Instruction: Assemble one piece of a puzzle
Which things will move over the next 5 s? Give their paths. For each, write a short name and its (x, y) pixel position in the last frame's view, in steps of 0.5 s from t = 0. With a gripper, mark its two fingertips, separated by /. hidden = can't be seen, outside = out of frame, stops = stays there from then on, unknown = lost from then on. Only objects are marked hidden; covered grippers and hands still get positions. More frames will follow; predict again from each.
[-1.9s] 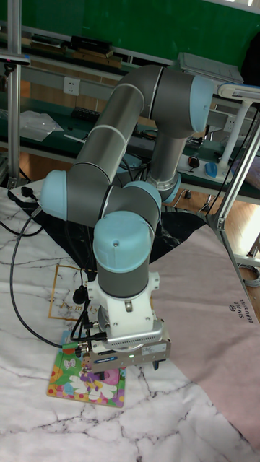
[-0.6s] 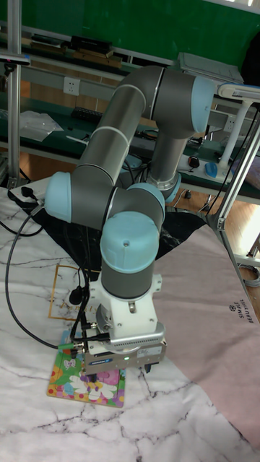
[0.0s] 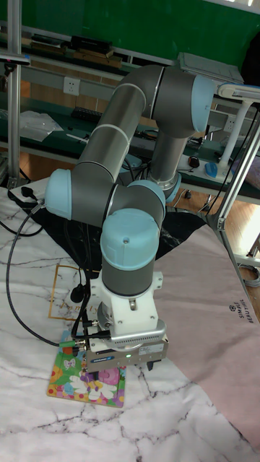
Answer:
robot gripper: (96, 380)/(150, 371) (93, 372)/(146, 363) (90, 364)/(141, 356) (87, 367)/(139, 359) (90, 368)/(142, 360) (93, 369)/(145, 360) (96, 370)/(148, 361) (99, 375)/(152, 365) (102, 380)/(155, 368) (103, 383)/(156, 371) (103, 388)/(157, 374)

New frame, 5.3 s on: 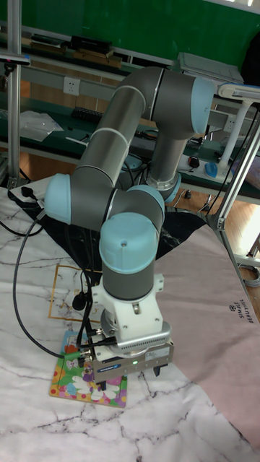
robot gripper: (104, 390)/(157, 376) (103, 389)/(156, 375) (102, 387)/(155, 374) (103, 383)/(156, 371) (104, 378)/(158, 367) (100, 365)/(151, 354) (97, 359)/(148, 349) (97, 361)/(148, 351) (97, 362)/(148, 352) (99, 364)/(149, 353) (101, 365)/(151, 354)

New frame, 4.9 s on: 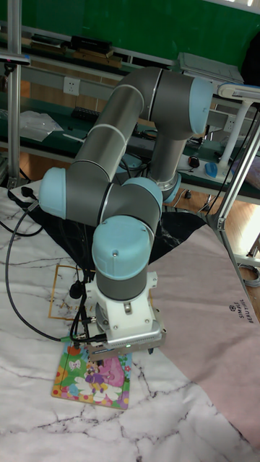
robot gripper: (100, 365)/(150, 354) (103, 366)/(154, 355) (106, 366)/(158, 355) (108, 366)/(160, 355) (107, 367)/(159, 356) (108, 368)/(160, 357) (108, 370)/(160, 359) (110, 373)/(163, 362) (112, 373)/(165, 362) (108, 379)/(162, 368) (103, 389)/(157, 377)

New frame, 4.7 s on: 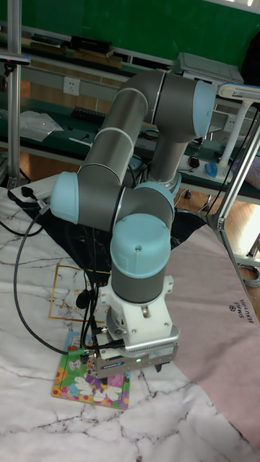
robot gripper: (104, 384)/(158, 372) (102, 392)/(157, 379) (101, 397)/(155, 384) (101, 398)/(155, 385) (101, 396)/(155, 383) (99, 394)/(153, 381) (96, 391)/(149, 378) (92, 388)/(145, 376) (91, 385)/(144, 373) (92, 382)/(146, 371) (97, 380)/(150, 369)

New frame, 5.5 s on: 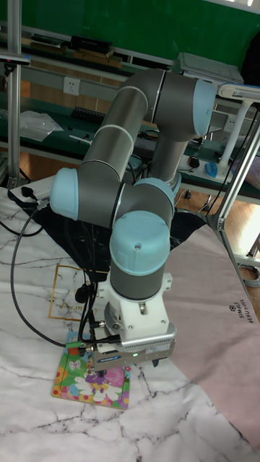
robot gripper: (102, 377)/(155, 367) (103, 381)/(157, 371) (105, 385)/(159, 375) (106, 387)/(160, 376) (106, 389)/(160, 378) (106, 389)/(159, 378) (106, 388)/(157, 377) (106, 386)/(156, 376) (106, 386)/(154, 376) (104, 385)/(152, 376) (103, 385)/(151, 376)

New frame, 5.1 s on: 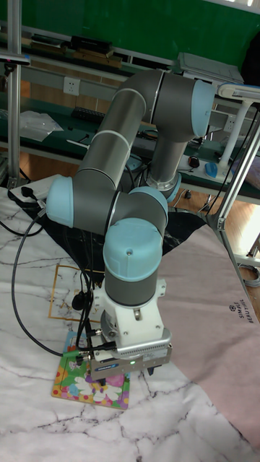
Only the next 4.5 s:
robot gripper: (103, 385)/(151, 376) (102, 385)/(150, 375) (102, 384)/(150, 374) (103, 383)/(152, 373) (105, 382)/(153, 372) (106, 381)/(154, 372) (107, 381)/(155, 371) (107, 378)/(155, 369) (107, 375)/(154, 366) (107, 371)/(153, 363)

